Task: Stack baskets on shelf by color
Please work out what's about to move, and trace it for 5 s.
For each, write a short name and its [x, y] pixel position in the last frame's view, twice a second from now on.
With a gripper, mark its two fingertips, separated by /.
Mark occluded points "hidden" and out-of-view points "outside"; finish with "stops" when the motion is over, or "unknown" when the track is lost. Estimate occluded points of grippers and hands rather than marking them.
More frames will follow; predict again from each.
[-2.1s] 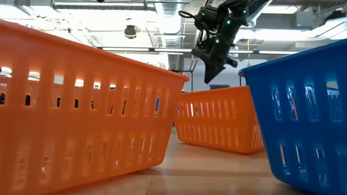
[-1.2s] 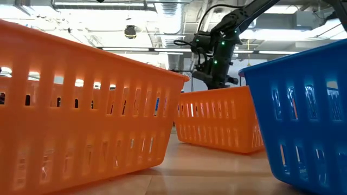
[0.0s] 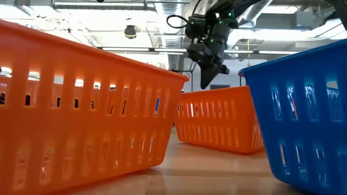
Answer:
robot's right gripper: [202, 87]/[202, 87] [197, 86]/[197, 86] [201, 95]/[201, 95] [195, 97]/[195, 97] [186, 92]/[186, 92] [188, 92]/[188, 92] [186, 92]/[186, 92] [185, 95]/[185, 95] [185, 100]/[185, 100] [187, 99]/[187, 99] [179, 48]/[179, 48]

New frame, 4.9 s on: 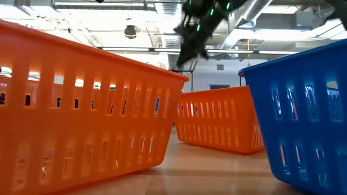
small black slotted basket: hidden hidden hidden hidden hidden hidden hidden hidden hidden [131, 43] [151, 10]
robot's left gripper: [102, 4]/[102, 4] [87, 40]/[90, 38] [97, 62]/[102, 58] [79, 99]/[85, 97] [85, 110]/[91, 109] [86, 88]/[90, 88] [77, 101]/[80, 102] [81, 107]/[85, 108] [97, 99]/[97, 99] [132, 27]/[132, 27] outside
robot's right gripper: [177, 62]/[177, 62] [199, 2]/[199, 2] outside [210, 2]/[210, 2] [210, 2]/[210, 2] [210, 2]/[210, 2] [210, 2]/[210, 2] [210, 2]/[210, 2] [210, 2]/[210, 2] [212, 5]/[212, 5] outside

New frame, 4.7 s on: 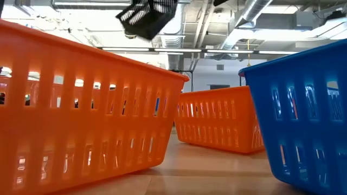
small black slotted basket: [147, 12] [154, 9] [159, 6] [158, 6] [156, 2] [156, 4] [158, 8] [159, 6] [149, 14] [142, 23] [147, 17]
robot's left gripper: [137, 4]/[137, 4] outside outside outside outside outside outside outside [146, 3]/[146, 3] [143, 5]/[143, 5] outside
robot's right gripper: [214, 4]/[214, 4] [204, 1]/[204, 1] outside outside outside outside/[176, 0] [174, 2]/[175, 3] [178, 10]/[178, 10] [181, 11]/[183, 11] [178, 1]/[180, 2] [174, 2]/[180, 4]

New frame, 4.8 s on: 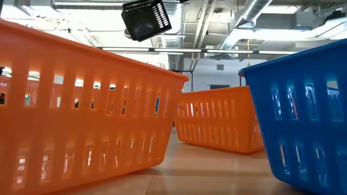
small black slotted basket: [146, 19] [149, 14] [152, 8] [167, 18] [188, 39] [210, 61] [202, 71] [198, 76] [202, 81] stops
robot's left gripper: [147, 0]/[147, 0] outside outside outside [130, 0]/[136, 0] stops
robot's right gripper: outside/[181, 2] [168, 11]/[173, 12] [166, 14]/[169, 14] [170, 19]/[170, 19] [201, 48]/[201, 48] [204, 61]/[204, 61] [191, 71]/[191, 71] [194, 78]/[194, 78] stops

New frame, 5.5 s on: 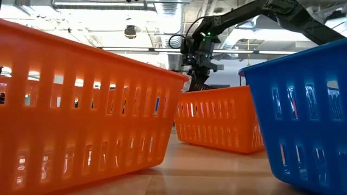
small black slotted basket: [198, 94] [198, 98] [196, 105] stops
robot's left gripper: [130, 3]/[136, 2] [130, 3]/[136, 2] [130, 3]/[136, 2] [122, 23]/[126, 23] [45, 57]/[47, 58] outside outside outside outside outside outside
robot's right gripper: [195, 92]/[195, 92] [192, 90]/[191, 90] [191, 66]/[190, 65] [221, 22]/[221, 22] outside [214, 18]/[214, 18] [205, 21]/[205, 22] stops

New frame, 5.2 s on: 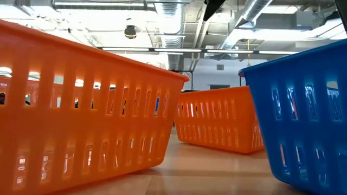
small black slotted basket: hidden hidden hidden hidden [54, 73] [102, 5] [133, 0] [181, 18] [207, 39] [200, 57] [197, 61]
robot's left gripper: outside outside outside outside [16, 103]/[16, 103] [102, 25]/[102, 25] outside [187, 22]/[187, 22] [209, 54]/[209, 54] [191, 72]/[191, 72] [190, 70]/[190, 70]
robot's right gripper: [205, 20]/[205, 21] [205, 19]/[205, 20] [205, 19]/[205, 20] [205, 19]/[205, 20] [206, 22]/[206, 22] [218, 29]/[218, 29] [236, 13]/[236, 13] outside outside outside outside

